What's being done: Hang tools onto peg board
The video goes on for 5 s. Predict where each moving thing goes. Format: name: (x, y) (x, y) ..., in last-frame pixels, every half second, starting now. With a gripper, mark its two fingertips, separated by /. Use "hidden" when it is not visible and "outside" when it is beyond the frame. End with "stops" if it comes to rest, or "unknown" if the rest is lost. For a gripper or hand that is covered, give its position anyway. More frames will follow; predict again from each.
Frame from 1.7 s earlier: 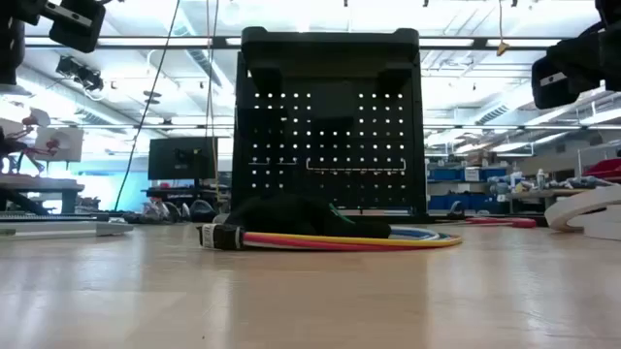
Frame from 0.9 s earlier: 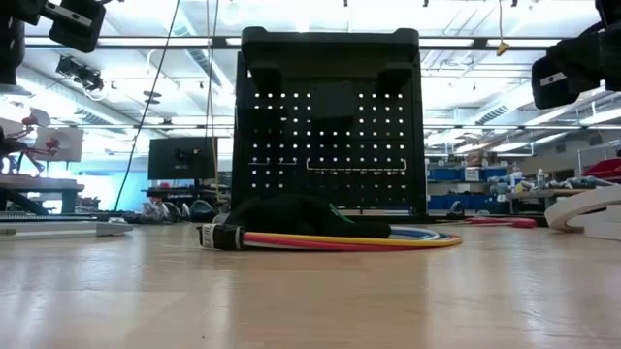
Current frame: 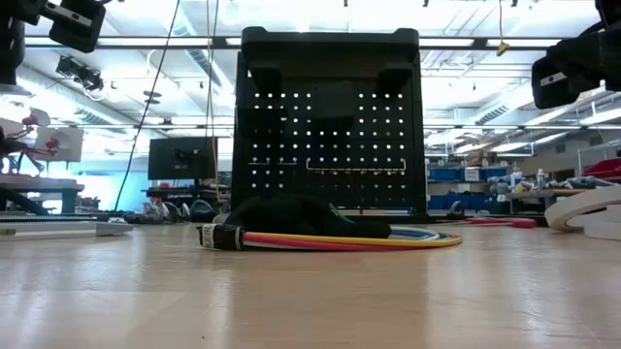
robot's left gripper: outside outside (153, 10)/outside (171, 44)/(167, 33) (182, 84)/(184, 78) (190, 119)/(192, 114) (205, 88)/(203, 74) (231, 77)/(230, 62) (296, 84)/(299, 72) (299, 123)/(303, 115) (312, 158)/(318, 147)
robot's right gripper: (558, 50)/(548, 54) (558, 50)/(548, 54) (558, 50)/(548, 54) (558, 50)/(548, 54) (558, 50)/(548, 54) outside outside (473, 51)/(470, 59) (506, 112)/(506, 119) (546, 187)/(560, 188) (558, 213)/(574, 209)

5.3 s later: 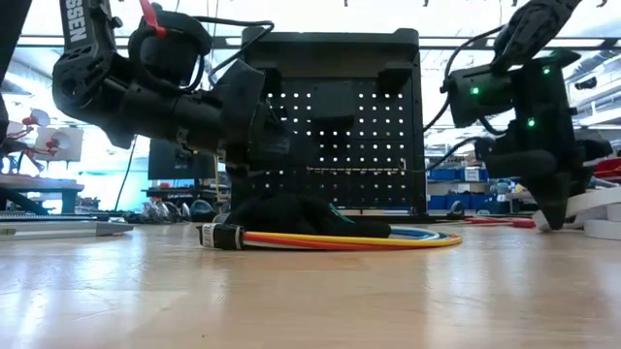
white masking tape roll: (582, 208) (460, 152) (397, 110) (370, 119) (365, 105) (346, 61) hidden hidden hidden (392, 46) (396, 56)
robot's left gripper: (310, 164)/(316, 155) (315, 163)/(320, 149) (347, 123)/(350, 95) (350, 132)/(357, 106) (349, 115)/(351, 106) (332, 55)/(332, 47) outside outside outside (330, 89)/(334, 71) (333, 118)/(340, 104)
robot's right gripper: (562, 229)/(573, 224) (452, 158)/(449, 157) (391, 140)/(388, 132) (361, 139)/(361, 132) (358, 104)/(360, 99) (393, 68)/(402, 79) outside/(360, 18) outside outside (397, 39)/(398, 49) (398, 59)/(398, 67)

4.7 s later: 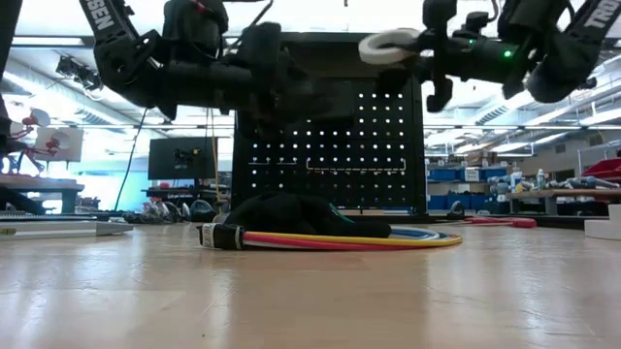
white masking tape roll: (392, 46) (399, 62) (399, 76) (397, 82) stops
white masking tape roll: (618, 212) (618, 212) (618, 212) (618, 212) (618, 212) (617, 212) (616, 212) (572, 174) (445, 61) hidden hidden
robot's left gripper: (333, 107)/(339, 92) (333, 118)/(340, 105) (331, 119)/(339, 106) (317, 56)/(322, 37) (302, 34)/(303, 12) (306, 43)/(304, 19) (314, 100)/(313, 79) (311, 116)/(314, 100) (328, 71)/(328, 49) outside outside
robot's right gripper: (395, 46)/(395, 55) (403, 60)/(404, 68) (406, 85)/(409, 98) (398, 120)/(410, 132) (431, 154)/(442, 160) outside outside (615, 204)/(619, 203) outside outside outside

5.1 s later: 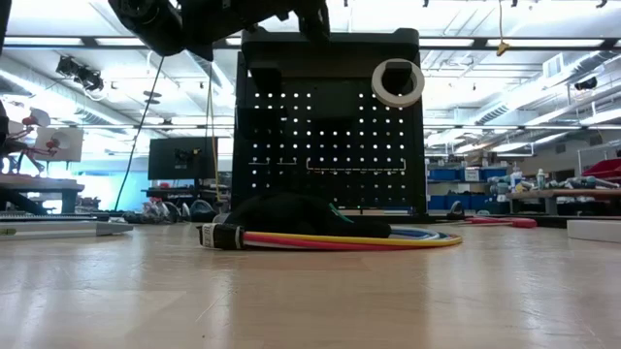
white masking tape roll: hidden hidden hidden hidden hidden (254, 59) (256, 67) (258, 75) (260, 83) stops
robot's left gripper: outside outside outside (236, 52)/(238, 45) (244, 63)/(244, 57) (249, 75)/(250, 69) (258, 86)/(259, 80) (253, 95)/(256, 84) (251, 99)/(254, 88) (247, 118)/(252, 109) (233, 116)/(238, 112)
robot's right gripper: outside outside (300, 6)/(307, 19) (265, 31)/(275, 45) (259, 25)/(269, 41) (257, 27)/(267, 42) (258, 33)/(268, 47) (258, 36)/(268, 51) (259, 45)/(271, 60) (277, 30)/(288, 43) (312, 13)/(323, 23)

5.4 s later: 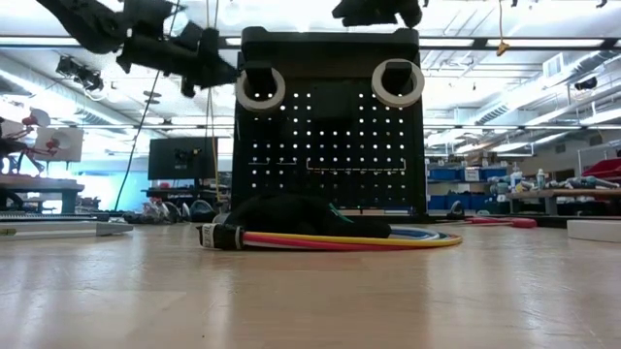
white masking tape roll: (610, 231) (610, 231) (610, 231) (610, 231) (610, 231) (610, 231) (610, 231) (610, 231) (610, 231) (598, 231) (575, 231)
robot's left gripper: (241, 77)/(245, 71) (245, 110)/(250, 107) (244, 124)/(250, 122) (248, 113)/(254, 111) (236, 111)/(243, 110) (238, 115)/(245, 113) (223, 114)/(229, 112) (240, 124)/(242, 119) (256, 149)/(258, 144) (256, 153)/(257, 149) (270, 128)/(272, 122)
robot's right gripper: (335, 17)/(344, 25) (352, 83)/(361, 87) (360, 104)/(369, 107) (360, 103)/(368, 107) (363, 108)/(371, 111) (364, 110)/(372, 112) (389, 121)/(395, 122) (456, 185)/(459, 181) (593, 209)/(607, 206) (585, 238)/(599, 231) (536, 222)/(537, 221)

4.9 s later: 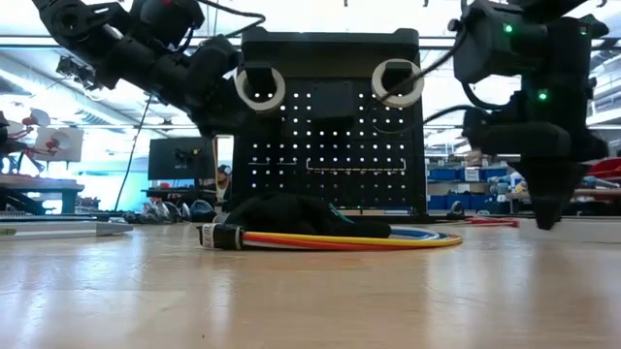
white masking tape roll: (577, 231) (568, 231) (568, 231) (504, 201) (430, 105) (406, 74) (400, 76) (397, 82) stops
robot's left gripper: (268, 133)/(270, 128) (277, 124)/(280, 117) (278, 141)/(281, 136) (282, 133)/(285, 127) (287, 120)/(290, 113) (287, 122)/(290, 115) (286, 124)/(289, 117) (286, 123)/(289, 116) (286, 125)/(289, 118) (292, 94)/(293, 87) (279, 96)/(275, 80)
robot's right gripper: (544, 228)/(544, 228) (598, 197)/(619, 190) (602, 247)/outside (515, 196)/(525, 197) (425, 81)/(433, 79) (416, 66)/(423, 64) (415, 75)/(421, 74) (409, 83)/(420, 79) (410, 80)/(429, 73) (413, 88)/(431, 87) (362, 128)/(374, 134)

